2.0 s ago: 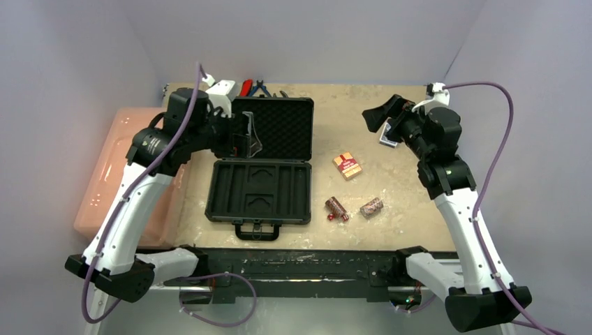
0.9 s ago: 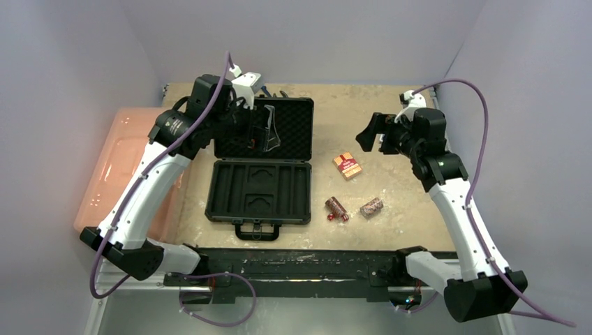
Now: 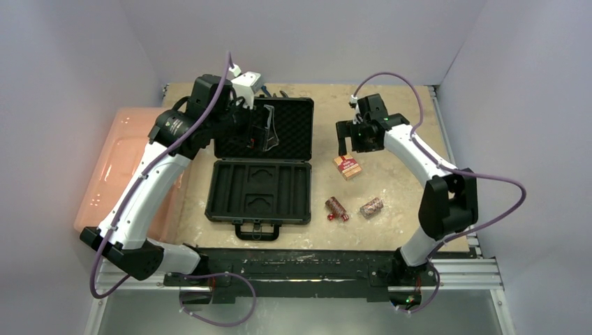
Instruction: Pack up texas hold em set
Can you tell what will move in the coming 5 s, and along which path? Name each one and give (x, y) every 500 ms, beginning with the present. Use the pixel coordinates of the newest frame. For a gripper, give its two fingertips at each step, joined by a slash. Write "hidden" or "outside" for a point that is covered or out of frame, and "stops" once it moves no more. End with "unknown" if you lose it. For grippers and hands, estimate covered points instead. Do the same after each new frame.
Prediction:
red and yellow card box: (347, 166) (347, 166) (347, 166) (347, 165) (347, 165) (347, 165) (347, 165) (348, 165) (347, 155) (345, 136) (340, 103)
robot's left gripper: (251, 133)/(277, 141) (249, 136)/(275, 144) (248, 136)/(274, 145) (247, 137)/(273, 146) (246, 137)/(272, 146) (245, 136)/(271, 145) (243, 135)/(269, 145) (241, 137)/(268, 147) (238, 136)/(265, 145) stops
robot's right gripper: (340, 153)/(365, 150) (338, 165)/(362, 160) (335, 170)/(358, 165) (336, 167)/(354, 163) (336, 166)/(359, 164) (335, 168)/(357, 164) (338, 167)/(358, 163) (338, 169)/(357, 165) (339, 168)/(355, 166) (335, 138)/(352, 136) (332, 102)/(349, 99)

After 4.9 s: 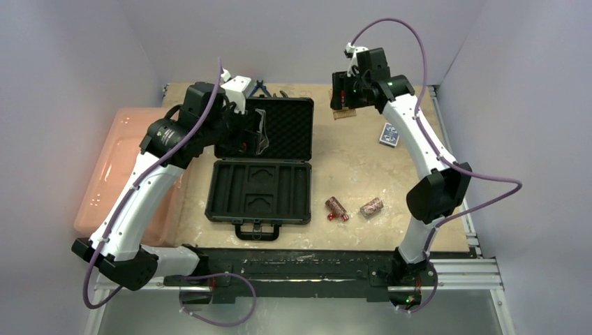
red and yellow card box: (342, 104) (321, 98) (289, 116) (269, 139) (258, 155) (256, 162) (256, 165) (256, 168) (258, 171) stops
robot's left gripper: (240, 135)/(267, 143) (241, 129)/(268, 136) (234, 120)/(262, 127) (227, 118)/(256, 124) (203, 120)/(235, 122) (192, 142)/(223, 144) (191, 161)/(222, 163) (195, 167)/(225, 170) stops
robot's right gripper: (333, 104)/(351, 102) (313, 99)/(328, 93) (286, 121)/(296, 109) (267, 147)/(272, 132) (260, 161)/(263, 144) (258, 173)/(260, 156) (258, 173)/(259, 155) (256, 177)/(257, 159) (259, 179)/(260, 162) stops

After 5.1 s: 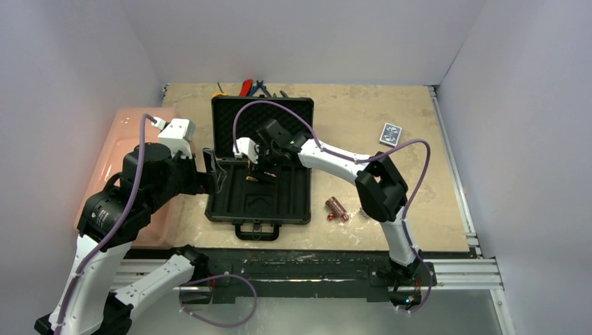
robot's left gripper: (196, 170)/(225, 173) (197, 169)/(226, 173) (202, 166)/(232, 169) (214, 161)/(241, 161) (237, 164)/(253, 162) (246, 168)/(252, 167) (248, 171)/(254, 170) (250, 173)/(255, 172) (248, 173)/(255, 173) (259, 170)/(265, 171) (260, 171)/(264, 171)
robot's right gripper: (260, 181)/(262, 165) (261, 188)/(265, 164) (263, 183)/(268, 159) (287, 165)/(304, 141) (308, 143)/(336, 130) (316, 141)/(345, 131) stops

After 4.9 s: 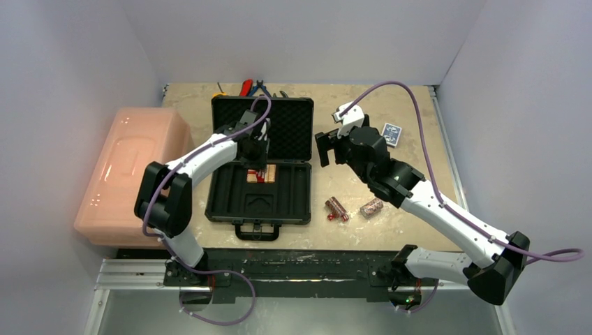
robot's left gripper: (260, 171)/(265, 171) (249, 176)/(262, 177) (231, 170)/(258, 171) (213, 181)/(242, 183) (203, 182)/(233, 183) (202, 182)/(232, 182) (203, 184)/(233, 184) stops
robot's right gripper: (319, 144)/(347, 133) (317, 144)/(346, 135) (338, 133)/(367, 137) (368, 121)/(394, 131) (376, 136)/(399, 144) (375, 135)/(398, 142) (375, 132)/(398, 140) (379, 133)/(401, 141) stops

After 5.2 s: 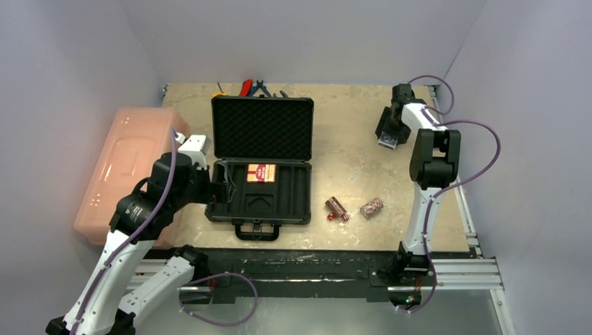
blue card deck: (389, 137) (392, 124) (392, 111) (377, 101) (354, 99) (337, 109) (306, 142) (283, 170) (274, 185) (270, 191) (265, 196)
robot's left gripper: (205, 185)/(234, 187) (204, 185)/(233, 188) (204, 185)/(233, 188) (205, 181)/(234, 185) (203, 180)/(232, 184) (196, 187)/(225, 193) (192, 191)/(222, 197) (189, 195)/(219, 200) stops
robot's right gripper: (381, 138)/(396, 143) (383, 124)/(400, 129) (385, 110)/(402, 114) (373, 104)/(391, 105) (349, 107)/(366, 102) (332, 124)/(347, 114) (308, 158)/(318, 144) (286, 187)/(292, 169) (282, 200)/(285, 180) (278, 207)/(280, 187) (274, 209)/(277, 190)

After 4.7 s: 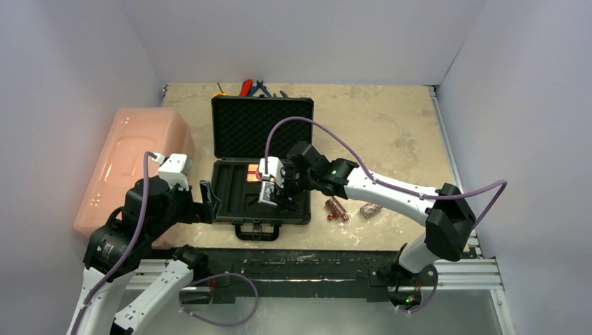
blue card deck: (269, 192) (262, 199) (256, 198) (253, 198) (251, 198) (250, 198) (252, 198) (254, 198) (261, 198) stops
robot's left gripper: (191, 199)/(220, 202) (190, 201)/(219, 205) (188, 208)/(217, 211) (189, 209)/(217, 211) (189, 209)/(218, 211) (189, 209)/(217, 211) (188, 211)/(216, 213) (189, 208)/(218, 211) (193, 203)/(222, 206) (199, 195)/(227, 198) (215, 191)/(237, 191)
robot's right gripper: (278, 207)/(280, 188) (270, 211)/(272, 193) (265, 209)/(267, 191) (262, 210)/(263, 192) (259, 209)/(260, 191) (258, 209)/(259, 191) (261, 208)/(263, 190) (263, 208)/(264, 190) (264, 208)/(266, 190) (272, 213)/(277, 188) (265, 191)/(274, 178)

